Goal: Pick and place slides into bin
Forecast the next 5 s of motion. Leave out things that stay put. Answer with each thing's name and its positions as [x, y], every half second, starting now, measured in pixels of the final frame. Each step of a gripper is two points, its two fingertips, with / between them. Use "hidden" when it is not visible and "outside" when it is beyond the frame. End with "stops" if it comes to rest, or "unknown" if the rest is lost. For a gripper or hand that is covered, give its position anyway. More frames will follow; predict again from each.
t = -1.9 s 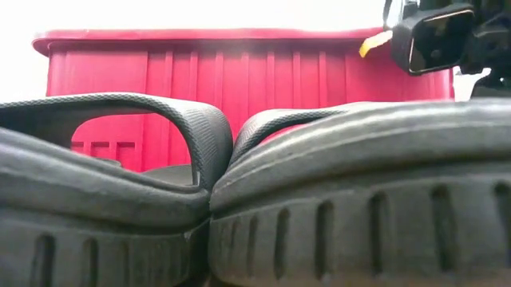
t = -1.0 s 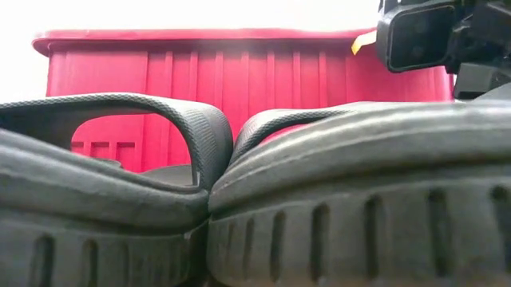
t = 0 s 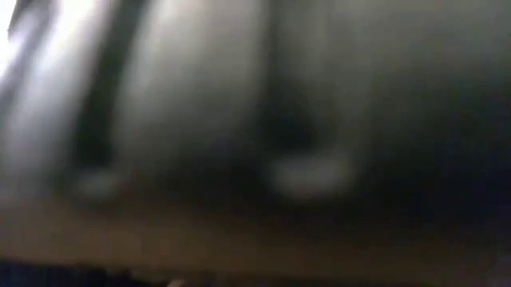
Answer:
black slide sandal: [259, 128] [271, 145] [275, 151] stops
right gripper: [359, 116]/[407, 120] [365, 141]/[413, 142] [367, 151]/[415, 151] stops

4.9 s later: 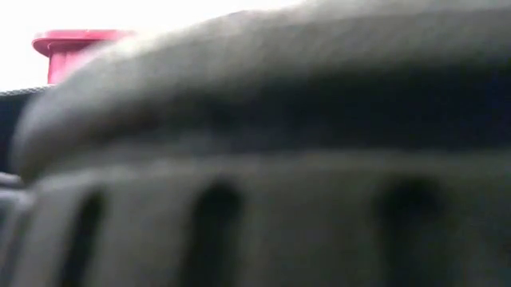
red plastic bin: [251, 113] [251, 113] [251, 113] [251, 113] [256, 113] [261, 112] [267, 112] stops

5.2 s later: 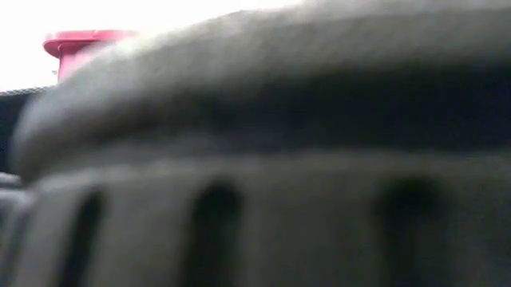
black slide sandal: [275, 151] [275, 151] [275, 151] [275, 151] [275, 151] [275, 151] [275, 151] [273, 155] [272, 168] [283, 151] [302, 80]
right gripper: [367, 151]/[415, 151] [367, 151]/[415, 151] [367, 151]/[415, 151] [367, 151]/[415, 151] [367, 151]/[415, 151] [367, 151]/[415, 151] [367, 151]/[415, 151] [367, 145]/[414, 145] [369, 121]/[410, 121] [371, 100]/[407, 100] outside

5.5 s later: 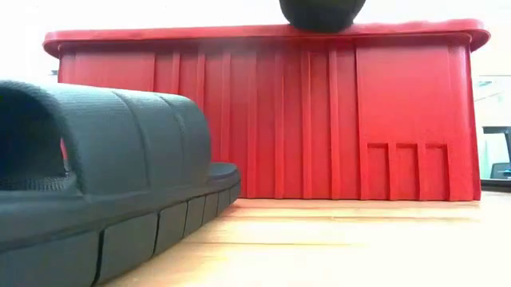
black slide sandal: [322, 10] [289, 6] hidden hidden [310, 5] hidden hidden hidden hidden hidden hidden
right gripper: outside outside outside outside outside [307, 44]/[321, 45] [309, 72]/[325, 72] [314, 95]/[330, 95] [323, 113]/[339, 113] [330, 122]/[347, 122] [334, 126]/[353, 126]

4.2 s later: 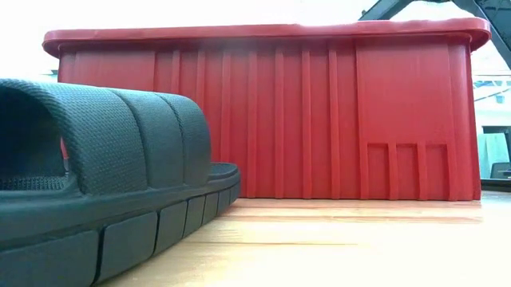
red plastic bin: [267, 112] [268, 111] [270, 111] [274, 110] [278, 109] stops
right gripper: [327, 120]/[343, 120] [331, 124]/[349, 124] [335, 128]/[355, 128] [332, 125]/[358, 125] [330, 122]/[361, 122] [326, 117]/[362, 117] [321, 106]/[357, 106] [316, 94]/[352, 94] [306, 63]/[342, 63] outside outside

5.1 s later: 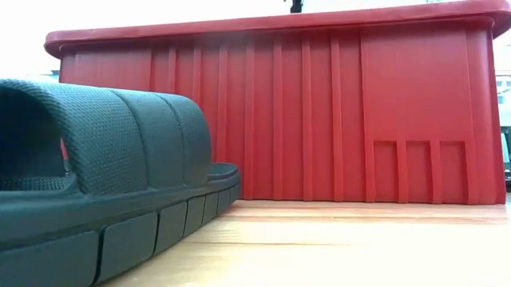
red plastic bin: [282, 108] [282, 108] [282, 108] [282, 108] [282, 108] [275, 110] [268, 113] [263, 114] stops

